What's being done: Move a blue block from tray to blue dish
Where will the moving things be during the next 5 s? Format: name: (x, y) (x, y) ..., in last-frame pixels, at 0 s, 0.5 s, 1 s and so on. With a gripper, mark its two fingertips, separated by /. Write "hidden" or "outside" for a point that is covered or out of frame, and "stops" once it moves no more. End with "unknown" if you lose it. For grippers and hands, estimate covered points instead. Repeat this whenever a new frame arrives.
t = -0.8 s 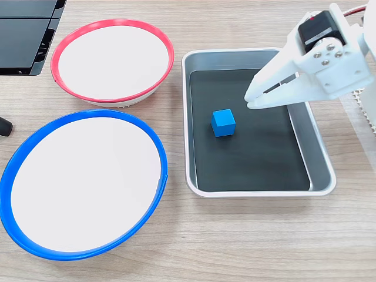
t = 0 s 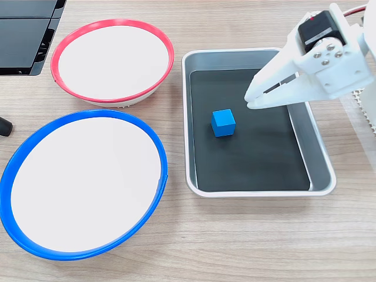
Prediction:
blue block: (223, 123) (223, 123) (223, 123) (223, 123) (223, 123) (223, 123) (224, 123) (237, 120) (240, 82) (120, 111) (84, 177)
white gripper: (246, 99)/(248, 106) (243, 84)/(253, 90) (240, 69)/(258, 74) (237, 53)/(263, 58) (259, 11)/(279, 14) (225, 83)/(271, 69) (210, 126)/(256, 107) (221, 124)/(245, 113) (219, 82)/(255, 75) (98, 108)/(140, 107) (58, 160)/(107, 151)

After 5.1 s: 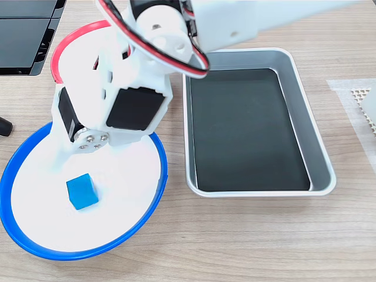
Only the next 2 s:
white gripper: (55, 170)/(106, 160) (70, 45)/(75, 52) (210, 65)/(212, 74) (238, 88)/(240, 96) (244, 99)/(246, 106)

